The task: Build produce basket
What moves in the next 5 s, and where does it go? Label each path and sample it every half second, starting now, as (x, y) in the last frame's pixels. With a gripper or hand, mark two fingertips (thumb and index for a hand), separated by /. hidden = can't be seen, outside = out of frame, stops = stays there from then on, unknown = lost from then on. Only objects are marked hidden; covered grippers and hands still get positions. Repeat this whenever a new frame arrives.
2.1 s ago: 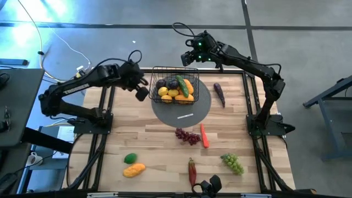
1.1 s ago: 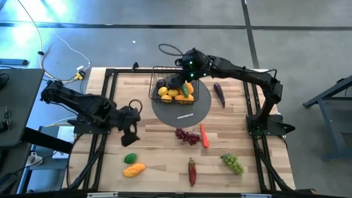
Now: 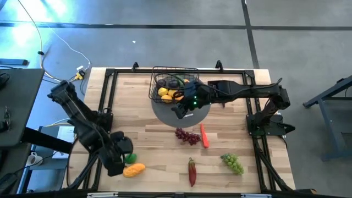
orange oblong food item: (134, 170) (134, 170) (134, 170) (134, 170) (135, 170) (136, 171) (142, 167) (150, 160) (157, 141) (162, 128) (167, 115)
robot's left gripper: (127, 150)/(126, 166) (126, 163)/(124, 181) (128, 165)/(127, 182) (129, 167)/(129, 183) (131, 167)/(130, 181) (132, 171)/(132, 180) (136, 170)/(136, 178) (145, 158)/(145, 166) (153, 142)/(154, 149) (157, 122)/(159, 130) (164, 114)/(166, 121)
robot's right gripper: (172, 108)/(177, 104) (172, 107)/(177, 103) (174, 110)/(179, 106) (174, 111)/(180, 107) (175, 111)/(180, 107) (175, 112)/(180, 108) (175, 116)/(180, 112) (176, 118)/(181, 113) (177, 118)/(182, 111) (179, 118)/(181, 111) (175, 109)/(178, 102)

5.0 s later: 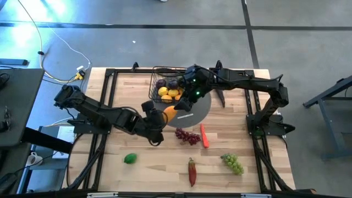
orange oblong food item: (167, 115) (172, 109) (175, 105) (175, 103) (177, 99) (180, 92) (188, 82) (191, 79) (190, 84) stops
robot's left gripper: (164, 114)/(166, 121) (171, 106)/(173, 114) (173, 102)/(174, 109) (173, 103)/(175, 111) (173, 99)/(174, 109) (170, 92)/(172, 102) (168, 87)/(171, 97) (167, 85)/(171, 93) (166, 82)/(171, 90) stops
robot's right gripper: (175, 109)/(178, 102) (174, 107)/(179, 101) (177, 105)/(181, 102) (178, 104)/(181, 102) (179, 99)/(183, 98) (184, 91)/(188, 89) (190, 80)/(193, 77) (193, 79)/(195, 76) (193, 88)/(193, 83) (194, 89)/(193, 81) (193, 84)/(194, 75)

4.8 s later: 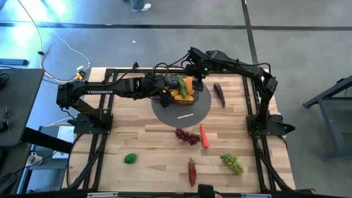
purple eggplant: (219, 94) (219, 94) (219, 94) (219, 94) (219, 94) (219, 94) (219, 94) (219, 94) (221, 94) (217, 85) (207, 67)
robot's left gripper: (166, 82)/(171, 90) (164, 82)/(169, 90) (159, 80)/(164, 88) stops
robot's right gripper: (192, 85)/(193, 76) (195, 84)/(198, 76) (199, 80)/(204, 73) (212, 79)/(218, 74) (217, 81)/(224, 79) (217, 90)/(224, 90) (218, 93)/(225, 93) (218, 98)/(225, 97) (220, 98)/(222, 98) (216, 89)/(217, 89) (207, 71)/(209, 71)

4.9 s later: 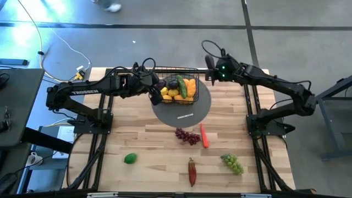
purple eggplant: (211, 68) (193, 63) (183, 76) (182, 81) (184, 83) stops
robot's left gripper: (158, 78)/(163, 86) (158, 78)/(163, 86) (158, 78)/(163, 86) (158, 78)/(163, 86) (158, 78)/(164, 87) (161, 83)/(165, 91) (160, 95)/(163, 104) (153, 109)/(156, 119) (142, 130)/(142, 141) (133, 144)/(134, 155) (129, 149)/(131, 159)
robot's right gripper: (210, 74)/(211, 74) (191, 69)/(192, 68) (184, 81)/(185, 81) (182, 87)/(184, 87) (181, 86)/(186, 86) (181, 83)/(186, 83) (180, 93)/(184, 92) (184, 108)/(189, 106) (185, 118)/(189, 115) (186, 121)/(190, 117) (186, 121)/(190, 117)

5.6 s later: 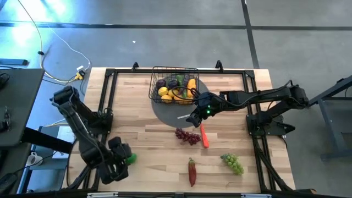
green lime: (130, 158) hidden hidden hidden hidden (148, 139) (156, 110) (162, 90) (162, 85) stops
robot's left gripper: (128, 154)/(130, 164) (129, 154)/(132, 164) (129, 154)/(132, 163) (130, 155)/(133, 162) (134, 153)/(137, 160) (145, 137)/(148, 143) (154, 107)/(158, 112) (162, 87)/(165, 93) (160, 83)/(163, 88) stops
robot's right gripper: (186, 120)/(190, 116) (186, 121)/(190, 116) (187, 121)/(190, 116) (187, 121)/(190, 116) (186, 121)/(189, 116) (187, 117)/(190, 112) (187, 111)/(191, 107) (191, 111)/(196, 108) (195, 114)/(201, 112) (197, 117)/(203, 116) (198, 120)/(204, 119)

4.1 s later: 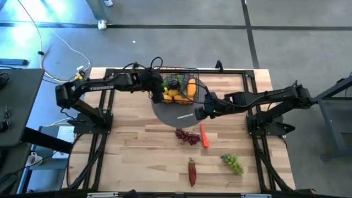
orange carrot: (204, 136) (204, 136) (204, 136) (204, 136) (204, 136) (204, 136) (204, 136) (204, 135) (204, 124) (200, 100) (194, 84)
person's hand: outside outside outside (90, 10)/(90, 14) (88, 34)/(85, 38) (86, 43)/(84, 47) (91, 41)/(91, 47) (108, 37)/(107, 41) (113, 33)/(113, 38) (88, 42)/(87, 47) (87, 43)/(85, 47)
robot's left gripper: (160, 83)/(162, 88) (159, 82)/(162, 88) (159, 81)/(161, 89) (157, 81)/(161, 90) (159, 91)/(161, 100) (159, 92)/(160, 102) (153, 90)/(155, 100) (148, 89)/(150, 99) stops
robot's right gripper: (196, 114)/(202, 113) (198, 118)/(204, 117) (198, 119)/(204, 118) (198, 121)/(205, 121) (200, 133)/(207, 132) (204, 142)/(211, 141) (203, 144)/(209, 143) (205, 145)/(207, 145) (203, 134)/(205, 134) (198, 110)/(200, 110) (188, 87)/(190, 87)

